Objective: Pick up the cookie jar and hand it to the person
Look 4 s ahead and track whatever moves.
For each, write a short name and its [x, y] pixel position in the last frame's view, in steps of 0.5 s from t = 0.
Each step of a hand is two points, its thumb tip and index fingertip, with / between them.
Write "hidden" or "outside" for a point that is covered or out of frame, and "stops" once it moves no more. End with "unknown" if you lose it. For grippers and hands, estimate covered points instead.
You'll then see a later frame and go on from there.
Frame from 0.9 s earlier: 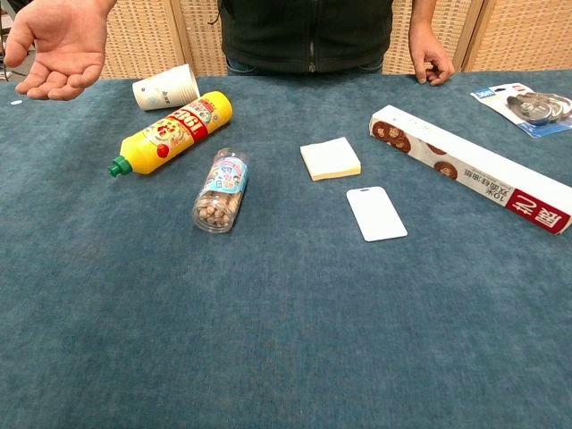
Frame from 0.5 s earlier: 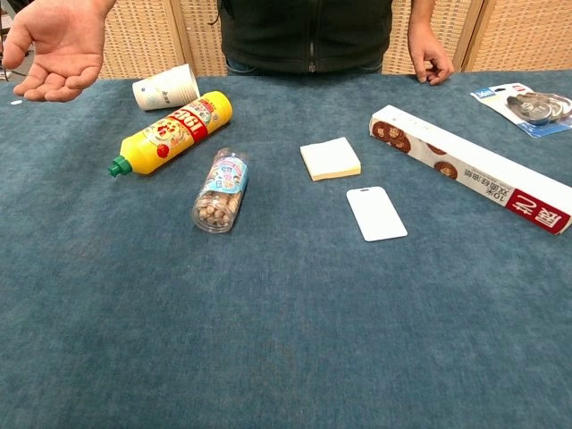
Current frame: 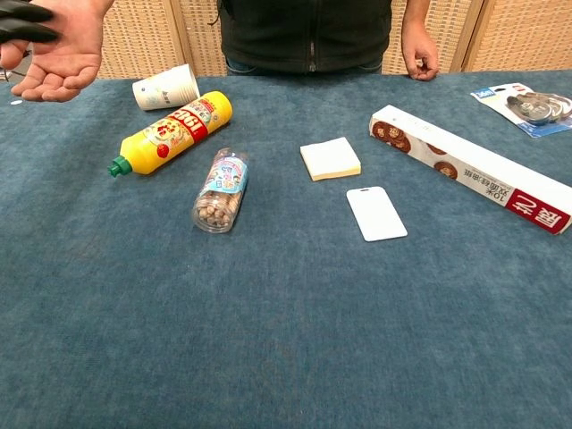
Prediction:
clear cookie jar with blue label: [221, 190] [221, 190] [221, 190] [222, 163] [175, 66] [56, 2] [21, 11] [31, 30] [33, 37]
robot hand: [0, 85]/[59, 36] [118, 184]/[214, 136] [178, 199]/[273, 174] [191, 183]/[255, 159] [144, 100]/[206, 69] outside outside [23, 28]/[32, 7] outside
human hand on the left: [6, 67]/[13, 92] [10, 71]/[17, 96] [11, 72]/[17, 97] [13, 73]/[20, 97] [13, 72]/[20, 96] [9, 68]/[17, 94] [9, 68]/[15, 92] [8, 62]/[11, 80] [11, 66]/[16, 74]

